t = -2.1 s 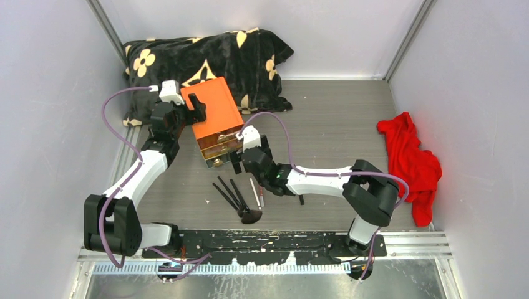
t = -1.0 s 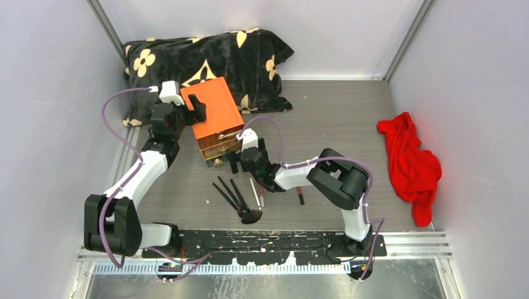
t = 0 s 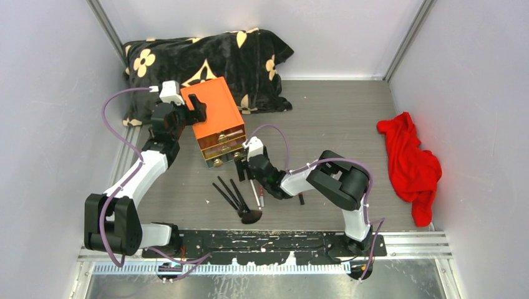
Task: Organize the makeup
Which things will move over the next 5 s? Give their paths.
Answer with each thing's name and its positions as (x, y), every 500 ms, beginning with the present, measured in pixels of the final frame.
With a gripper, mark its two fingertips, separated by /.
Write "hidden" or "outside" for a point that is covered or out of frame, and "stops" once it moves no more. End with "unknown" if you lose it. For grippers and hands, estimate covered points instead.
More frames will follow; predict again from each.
small clear drawer with gold knob: (234, 151) (234, 151) (234, 151) (234, 151) (235, 153) (238, 159) (240, 163) stops
pink lip gloss with silver cap: (261, 193) (261, 193) (261, 193) (261, 193) (261, 193) (261, 193) (274, 190) (298, 184) (326, 182) (355, 181) (371, 180)
red lip gloss with black cap: (300, 194) (300, 194) (300, 194) (300, 194) (300, 194) hidden hidden (311, 189) (332, 190) (363, 189) hidden
robot's right gripper: (238, 167)/(254, 159) (231, 164)/(248, 155) (228, 163)/(244, 154) (234, 158)/(241, 154) (234, 160)/(242, 156) (238, 169)/(246, 164) (241, 180)/(249, 175) (247, 188)/(258, 181) (250, 181)/(264, 172) (249, 199)/(261, 189) (251, 195)/(264, 185)

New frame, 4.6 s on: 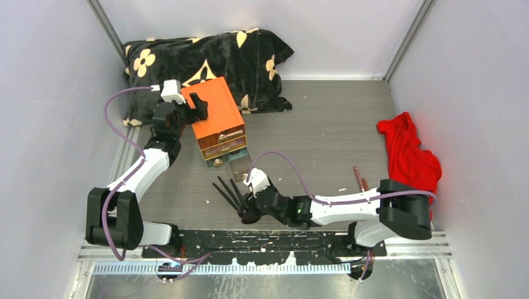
pink lip gloss with silver cap: (360, 181) (373, 179) (384, 178) stops
red lip gloss with black cap: (368, 189) hidden hidden hidden (391, 188) hidden hidden (391, 188) stops
robot's right gripper: (249, 200)/(261, 190) (250, 196)/(263, 185) (245, 201)/(258, 190) (240, 205)/(252, 194) (240, 203)/(247, 198) (242, 201)/(244, 199) (248, 196)/(249, 195) (249, 203)/(255, 198) (246, 208)/(251, 203) (247, 206)/(251, 202) (255, 204)/(257, 203)

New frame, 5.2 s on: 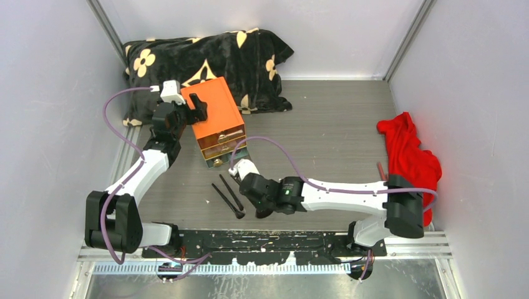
black fan brush: (255, 199) (256, 179) (256, 178) (255, 176) (255, 170) stops
robot's right gripper: (254, 199)/(256, 197) (253, 178)/(255, 177) (252, 181)/(254, 180) (254, 180)/(256, 179) (254, 172)/(256, 172) (250, 172)/(252, 171) (253, 167)/(256, 166) (245, 168)/(248, 166) (255, 166)/(258, 165) (256, 171)/(258, 170) (252, 171)/(255, 170)

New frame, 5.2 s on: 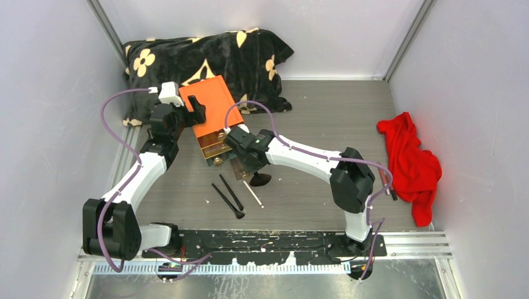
black fan brush: (255, 168) (252, 162) (248, 159) (244, 162) stops
robot's right gripper: (252, 170)/(255, 169) (251, 165)/(253, 164) (246, 159)/(248, 158) (240, 160)/(251, 152) (250, 163)/(262, 155) (268, 181)/(281, 172) (256, 190)/(267, 180) (235, 200)/(244, 190) (232, 204)/(239, 197) (235, 204)/(239, 200) (248, 201)/(249, 199)

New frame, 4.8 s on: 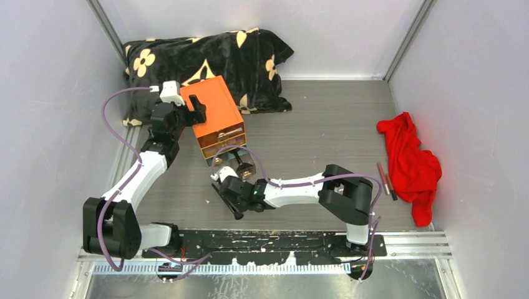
long black powder brush: (228, 201) (228, 201) (228, 201) (228, 201) (228, 201) (228, 201) (228, 201) hidden (226, 202) (229, 198) (240, 196)
robot's right gripper: (239, 202)/(240, 201) (247, 187)/(248, 185) (260, 176)/(262, 174) (257, 174)/(259, 172) (255, 172)/(257, 170) (248, 161)/(252, 156) (250, 172)/(257, 164) (233, 213)/(239, 204) (226, 217)/(233, 208) (224, 206)/(231, 198) (235, 204)/(236, 203)

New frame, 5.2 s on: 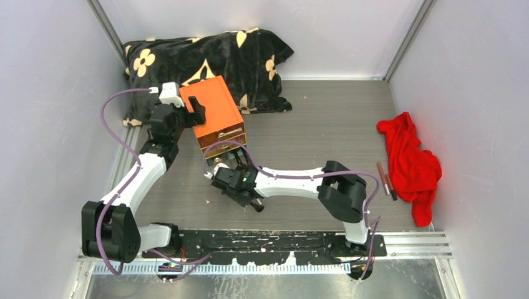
long black powder brush: (246, 196) (252, 165) (254, 164) (248, 162) (247, 163) (245, 158) stops
robot's right gripper: (245, 199)/(246, 198) (252, 166)/(253, 164) (255, 166)/(256, 164) (252, 163)/(253, 162) (250, 166)/(251, 164) (249, 166)/(251, 162) (250, 167)/(253, 160) (257, 152)/(263, 145) (264, 163)/(279, 151) (258, 158)/(273, 148) (256, 163)/(271, 152)

